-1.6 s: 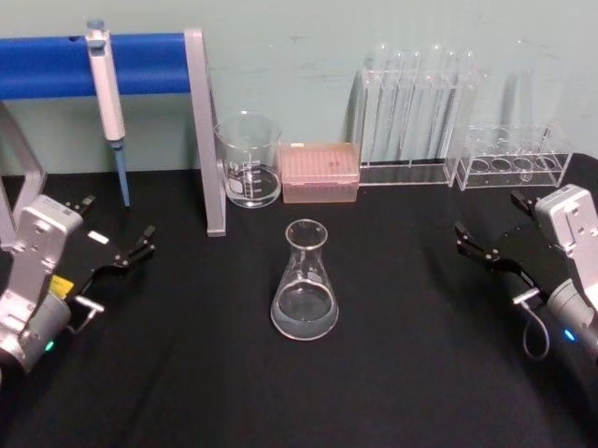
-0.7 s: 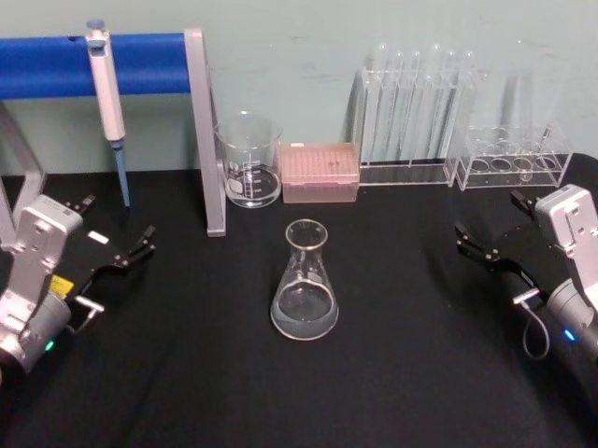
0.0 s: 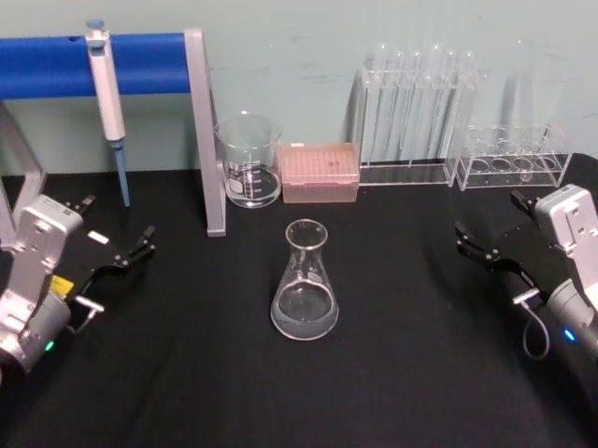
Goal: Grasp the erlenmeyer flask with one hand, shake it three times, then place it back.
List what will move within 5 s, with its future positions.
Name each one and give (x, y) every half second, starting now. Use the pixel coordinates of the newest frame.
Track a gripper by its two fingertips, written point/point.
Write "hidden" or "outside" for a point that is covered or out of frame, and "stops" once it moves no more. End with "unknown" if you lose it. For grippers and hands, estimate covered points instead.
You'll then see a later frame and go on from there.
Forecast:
robot's right gripper: (465, 228)/(518, 198) (443, 238)/(491, 208) (391, 256)/(431, 221) (343, 279)/(377, 237) (315, 283)/(348, 238) (297, 279)/(329, 234) (286, 271)/(319, 228) (280, 267)/(313, 225) (280, 266)/(313, 224) (283, 260)/(309, 228) (289, 254)/(304, 234)

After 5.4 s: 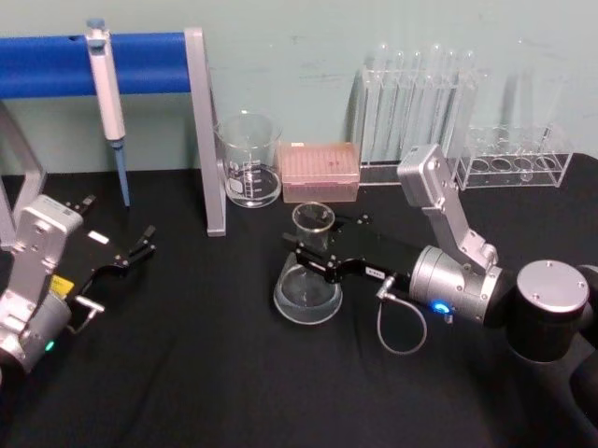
glass erlenmeyer flask: (309, 268) (320, 231) (331, 204) (333, 198) (333, 198) (334, 197) (332, 202) (313, 221) (282, 259) (278, 264) (292, 251)
robot's right gripper: (292, 238)/(308, 220) (303, 198)/(321, 179) (316, 167)/(336, 148) (321, 161)/(341, 142) (321, 161)/(341, 143) (319, 163)/(339, 144) (316, 167)/(337, 149) (296, 186)/(315, 166) (263, 226)/(280, 202) (245, 248)/(260, 221) (272, 212)/(289, 189)

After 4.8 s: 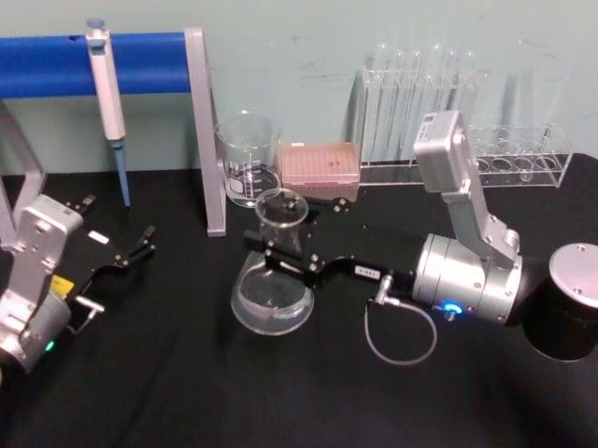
glass erlenmeyer flask: (275, 266) (318, 229) (362, 191) (357, 195) (352, 199) (330, 213) (288, 244) (265, 270) (271, 262) (307, 225) (351, 197)
robot's right gripper: (254, 234)/(270, 208) (304, 182)/(323, 162) (349, 157)/(370, 140) (369, 151)/(391, 135) (358, 156)/(379, 139) (311, 180)/(331, 160) (265, 214)/(282, 191) (240, 243)/(255, 217) (242, 242)/(257, 215) (290, 188)/(308, 166) (338, 160)/(359, 143)

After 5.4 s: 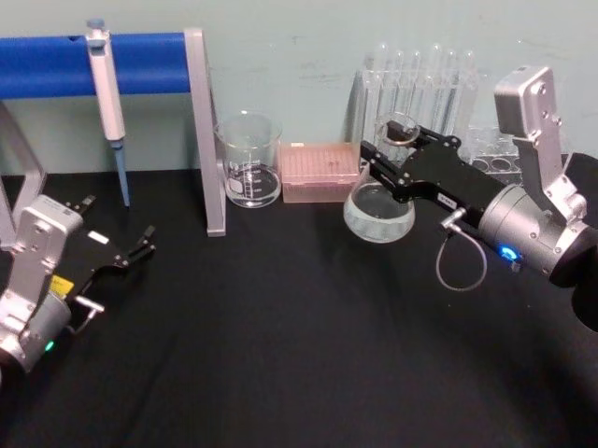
glass erlenmeyer flask: (384, 183) (394, 182) (373, 187) (335, 206) (320, 223) (315, 239) (313, 251) (313, 262) (312, 270) (313, 276) (315, 279)
robot's right gripper: (371, 148)/(393, 132) (386, 146)/(408, 131) (361, 153)/(383, 136) (318, 174)/(338, 155) (300, 191)/(319, 170) (295, 209)/(314, 188) (296, 222)/(313, 202) (295, 232)/(312, 214) (294, 240)/(311, 222) (296, 246)/(313, 229) (297, 250)/(314, 232)

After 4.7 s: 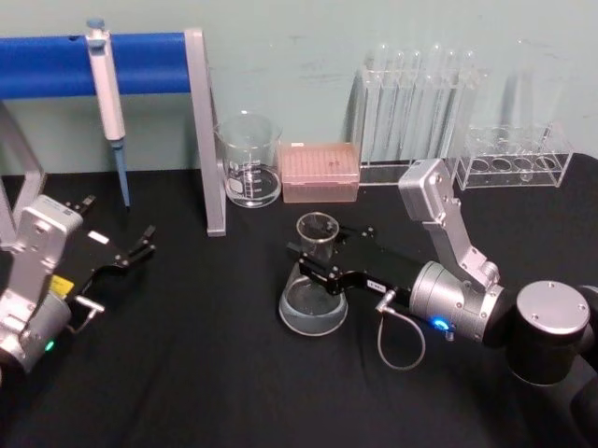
robot's right gripper: (296, 248)/(313, 230) (298, 251)/(315, 233) (299, 253)/(315, 235) (298, 255)/(317, 234) (290, 264)/(325, 227) (291, 265)/(327, 226) (313, 274)/(349, 233) (342, 274)/(380, 234) (377, 223)/(424, 193) (391, 209)/(442, 188) (389, 226)/(439, 206)

